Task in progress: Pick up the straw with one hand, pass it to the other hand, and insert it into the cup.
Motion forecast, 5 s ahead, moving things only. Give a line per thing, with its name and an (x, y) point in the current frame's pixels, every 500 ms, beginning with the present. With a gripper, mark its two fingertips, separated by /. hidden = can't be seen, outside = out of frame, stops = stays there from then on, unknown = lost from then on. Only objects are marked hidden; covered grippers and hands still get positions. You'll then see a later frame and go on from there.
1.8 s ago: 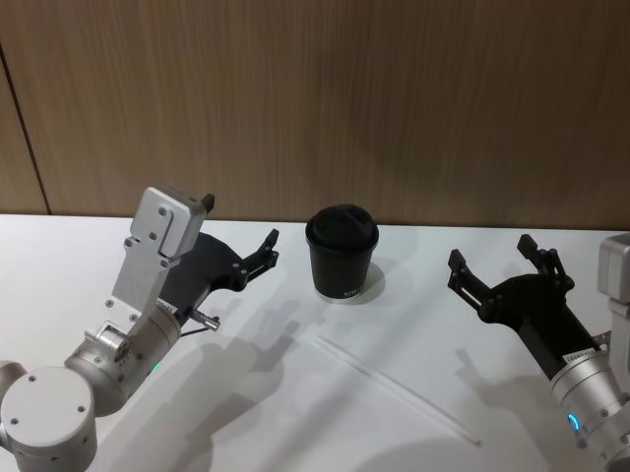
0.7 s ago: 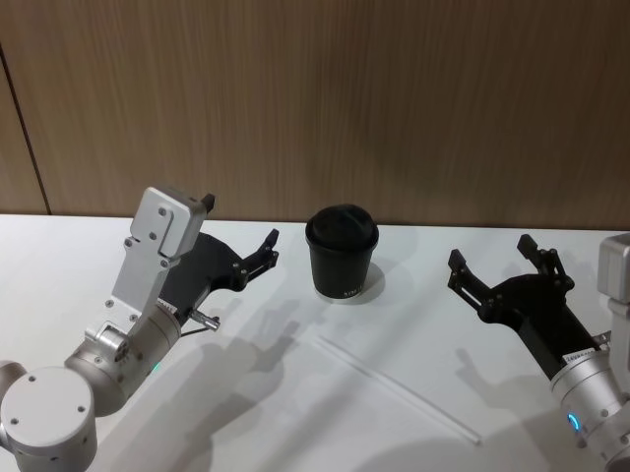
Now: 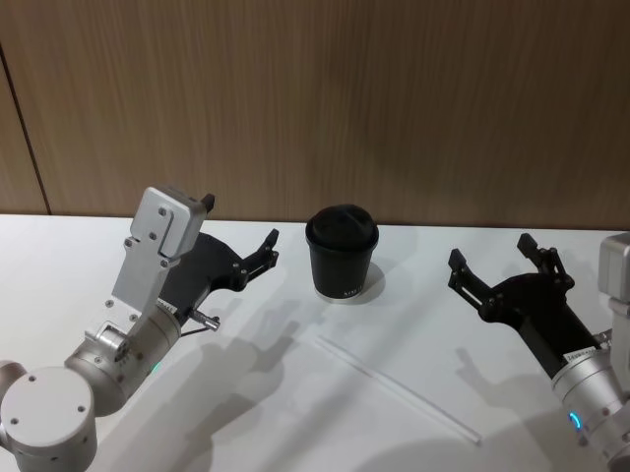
robot's right gripper: (455, 255)/(522, 239) (457, 253)/(519, 227) (466, 270)/(517, 228) (483, 277)/(528, 231) (484, 289)/(528, 246) (469, 340)/(508, 289) (443, 375)/(482, 320) (431, 396)/(471, 341) (428, 419)/(466, 364) (424, 430)/(460, 375) (415, 432)/(452, 380)

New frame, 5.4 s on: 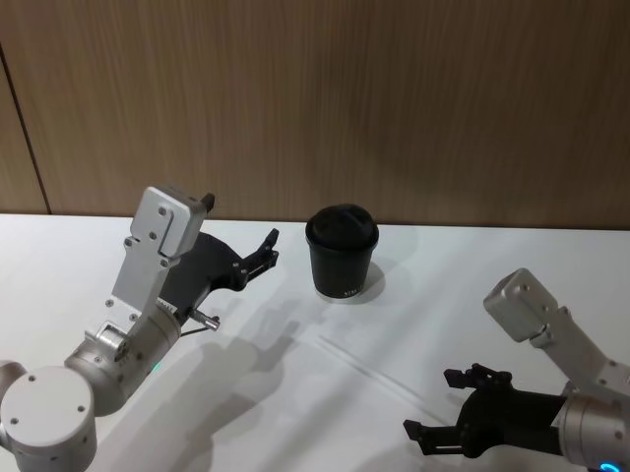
white translucent straw: (399, 388) (399, 388) (399, 388) (399, 388) (399, 388) (399, 388) (399, 388) (399, 388) (398, 389) (395, 391) (403, 359)
robot's right gripper: (408, 429)/(447, 378) (404, 426)/(443, 376) (404, 430)/(444, 381) (403, 433)/(442, 385) (399, 434)/(438, 387) (399, 436)/(438, 389) (403, 438)/(441, 392) (408, 433)/(436, 399) (420, 422)/(429, 411) (427, 416)/(428, 415) (438, 389)/(439, 387)

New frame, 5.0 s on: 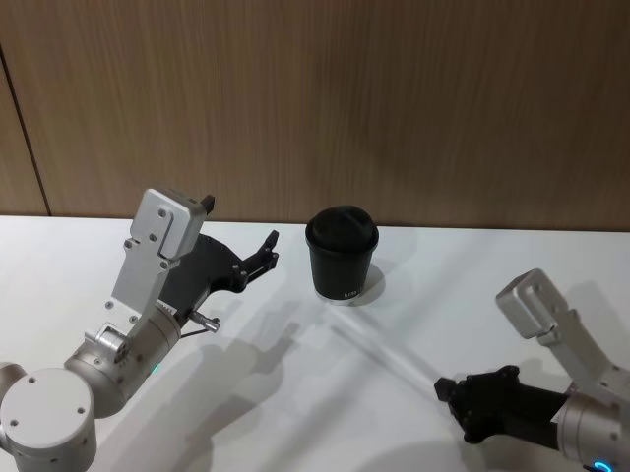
white translucent straw: (403, 359) (433, 307) (455, 258) (441, 229) (404, 217) (382, 208) (375, 208) stops
robot's left gripper: (212, 198)/(273, 233) (212, 198)/(273, 233) (212, 198)/(273, 233) (212, 198)/(273, 233) (212, 198)/(273, 233) (212, 198)/(273, 233) (212, 198)/(273, 233) (230, 203)/(289, 243) (261, 215)/(317, 263) (270, 215)/(325, 266) (272, 206)/(327, 246)
robot's right gripper: (438, 389)/(439, 387) (464, 341)/(466, 340) (495, 297)/(497, 295) (481, 273)/(482, 271) (448, 262)/(449, 260) (428, 254)/(429, 252) (420, 252)/(421, 250) stops

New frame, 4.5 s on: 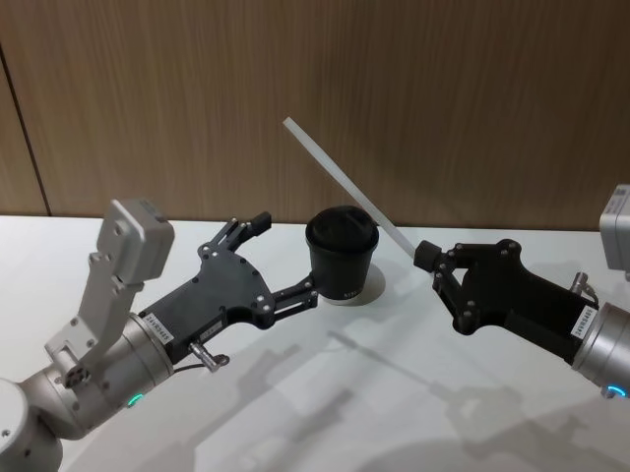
robot's left gripper: (270, 215)/(325, 266) (272, 206)/(327, 246) (282, 197)/(331, 220) (312, 195)/(353, 209) (320, 191)/(355, 208) (326, 186)/(359, 206) (332, 176)/(365, 196) (333, 172)/(367, 191) (334, 171)/(368, 189) (339, 169)/(369, 185) (347, 174)/(361, 181)

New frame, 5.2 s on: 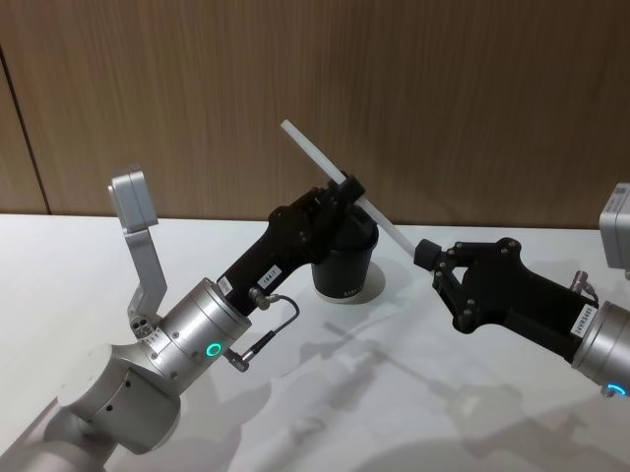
white translucent straw: (368, 206) (363, 206) (359, 205) (354, 202) (347, 188) (330, 160) (313, 143) (309, 142) (310, 149) (312, 154) (314, 157)
robot's left gripper: (349, 177)/(356, 181) (349, 180)/(352, 181) (349, 181)/(351, 182) (348, 181)/(350, 181) (345, 169)/(347, 170) (334, 143)/(336, 145) (314, 126)/(317, 128) (309, 125)/(312, 127) (314, 134)/(316, 136) (314, 139)/(316, 141) (318, 142)/(320, 144)
robot's right gripper: (417, 251)/(418, 249) (414, 252)/(419, 246) (400, 263)/(424, 232) (391, 276)/(434, 221) stops

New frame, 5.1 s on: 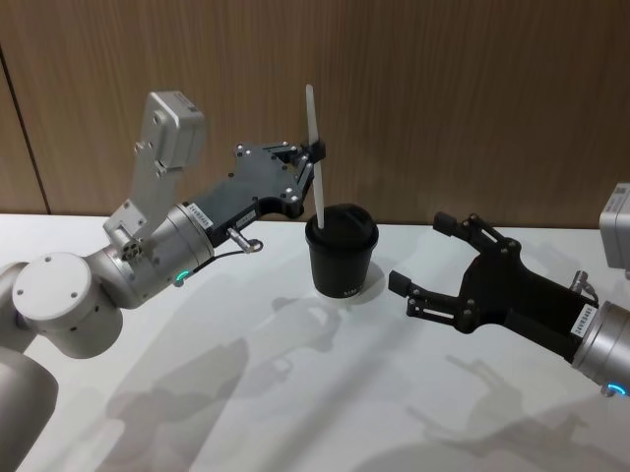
white translucent straw: (315, 157) (315, 159) (315, 161) (318, 172) (322, 194) (327, 216) (327, 227) stops
robot's left gripper: (319, 142)/(320, 143) (318, 143)/(320, 145) (317, 144)/(319, 146) (322, 149)/(324, 150) (331, 154)/(333, 155) (330, 153)/(340, 160) (323, 144)/(353, 169) (311, 142)/(358, 181) (301, 148)/(350, 188) (300, 149)/(351, 191) (304, 149)/(356, 194)
robot's right gripper: (391, 277)/(435, 220) (391, 277)/(435, 220) (391, 277)/(435, 220) (391, 277)/(435, 220) (391, 277)/(435, 220) (391, 277)/(435, 220) (391, 278)/(435, 220) (391, 267)/(436, 211) (393, 203)/(449, 160) (387, 185)/(448, 154) (375, 195)/(436, 165)

